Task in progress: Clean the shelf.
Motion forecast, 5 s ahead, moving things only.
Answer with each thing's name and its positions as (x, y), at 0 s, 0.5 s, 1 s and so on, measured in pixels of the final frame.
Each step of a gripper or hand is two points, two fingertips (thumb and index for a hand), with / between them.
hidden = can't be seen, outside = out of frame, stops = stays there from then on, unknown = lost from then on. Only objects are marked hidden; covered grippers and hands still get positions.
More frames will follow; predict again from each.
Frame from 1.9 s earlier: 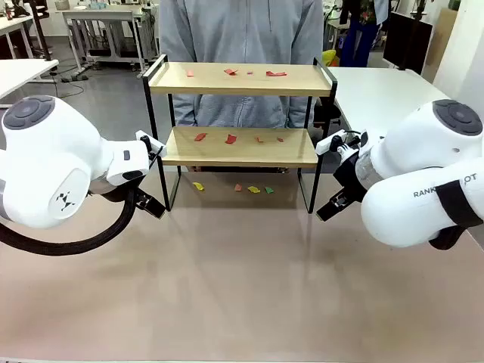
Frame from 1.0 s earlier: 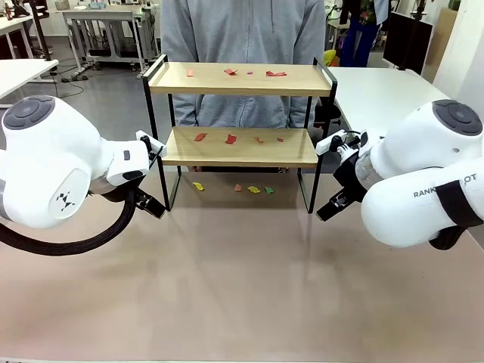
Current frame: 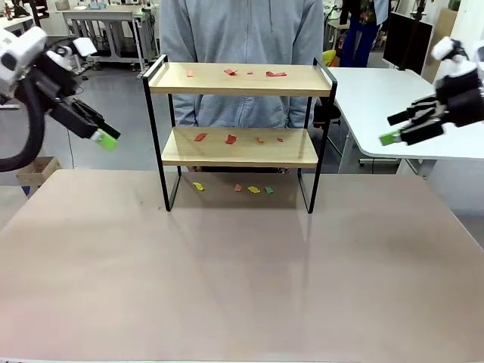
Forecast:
hand on the right: (280, 169)/(284, 172) (280, 169)/(284, 172) (280, 169)/(284, 172) (280, 169)/(284, 172) (280, 169)/(284, 172) (280, 169)/(284, 172) (280, 169)/(284, 172) (300, 149)/(302, 156) (326, 124)/(325, 136) (352, 99)/(348, 116) (357, 99)/(351, 117)
robot's left gripper: (115, 148)/(120, 138) (110, 151)/(120, 138) (106, 151)/(117, 139) (73, 132)/(87, 120) (68, 144)/(83, 127) (68, 144)/(81, 126) (62, 135)/(76, 117) stops
robot's right gripper: (387, 125)/(379, 141) (397, 136)/(400, 155) (402, 133)/(405, 152) (406, 132)/(413, 148) (416, 130)/(421, 143) (420, 123)/(426, 135) (423, 118)/(429, 130) stops

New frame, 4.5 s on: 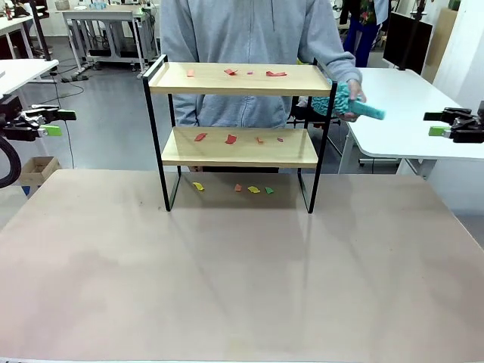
teal microfiber duster: (341, 101) (345, 100) (348, 99) (351, 98) (343, 96) stops
hand on the right: (352, 99)/(348, 116) (357, 99)/(351, 117) (362, 99)/(355, 118) (366, 99)/(358, 118) (358, 99)/(349, 117) stops
robot's right gripper: (423, 118)/(429, 130) (423, 118)/(429, 130) (423, 118)/(429, 130) (427, 114)/(432, 125) (454, 54)/(451, 55) (413, 50)/(392, 50) (407, 64)/(384, 65) (401, 72)/(375, 74) (387, 92)/(357, 96) (388, 116)/(358, 120) (375, 125)/(370, 125)

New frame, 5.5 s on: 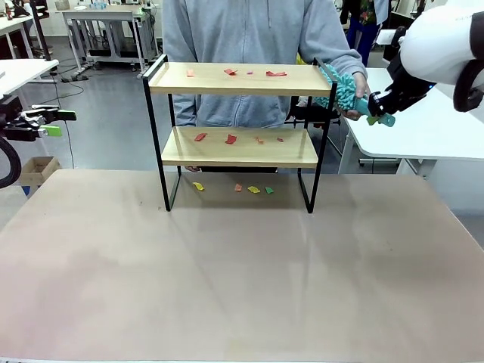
teal microfiber duster: (344, 95) (346, 97) (347, 101) (347, 103) (365, 105) (395, 108) (407, 160) (393, 217) (385, 237) (380, 247) (380, 247)
hand on the left: (198, 168)/(194, 171) (198, 168)/(194, 171) (199, 168)/(194, 171) (199, 168)/(194, 171) (199, 168)/(194, 171) (199, 168)/(194, 171) (199, 168)/(194, 171) (199, 168)/(194, 171) outside outside (259, 175)/(254, 181)
hand on the right: (358, 97)/(349, 114) (365, 93)/(352, 116) (332, 142)/(335, 150) outside outside outside outside outside outside outside outside
robot's right gripper: (378, 123)/(368, 124) (377, 123)/(372, 124) (378, 125)/(373, 125) (377, 125)/(373, 126) (383, 124)/(379, 124) (449, 120)/(445, 121) outside outside (480, 213)/outside stops

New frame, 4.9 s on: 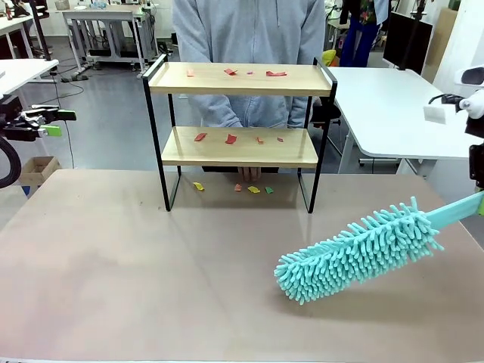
teal microfiber duster: (380, 247) (380, 247) (380, 247) (326, 220) (257, 199) (248, 198) (241, 195) (231, 190) (223, 187) (222, 185) (218, 176)
robot's right gripper: (480, 213)/outside (480, 213)/outside (480, 213)/outside (428, 204)/(431, 207) (327, 201)/(326, 204) (317, 205)/(315, 208) (305, 206)/(303, 208) (268, 213)/(264, 215) (254, 210)/(250, 211) (252, 213)/(247, 215) (241, 200)/(237, 202)

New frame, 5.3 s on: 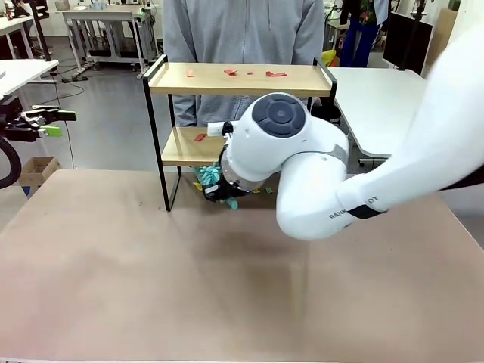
teal microfiber duster: (212, 174) (200, 178) (192, 182) (193, 185) (213, 186) (250, 187) (296, 190) (305, 193) (292, 191) (285, 193) (287, 200)
robot's right gripper: (226, 199)/(221, 200) (203, 209)/(198, 210) (199, 219)/(194, 219) (200, 222)/(195, 222) (214, 219)/(210, 219) (254, 224)/(249, 224) (300, 229)/(295, 228) (308, 229)/(302, 228) (297, 226)/(291, 225) (279, 229)/(273, 229) (293, 230)/(287, 230)

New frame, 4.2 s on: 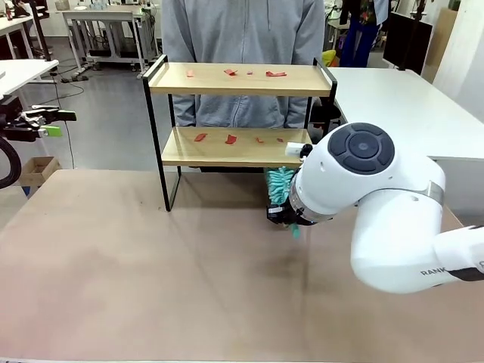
teal microfiber duster: (284, 188) (286, 196) (287, 203) (287, 210) (297, 220) (356, 256) (384, 266) (401, 267) stops
hand on the right: outside outside outside outside outside outside outside outside outside (261, 36)/(264, 44) (261, 52)/(263, 62)
robot's right gripper: (290, 225)/(284, 225) (274, 236)/(268, 236) (323, 229)/(317, 230) (347, 232)/(342, 234) (365, 237)/(361, 239) outside outside stops

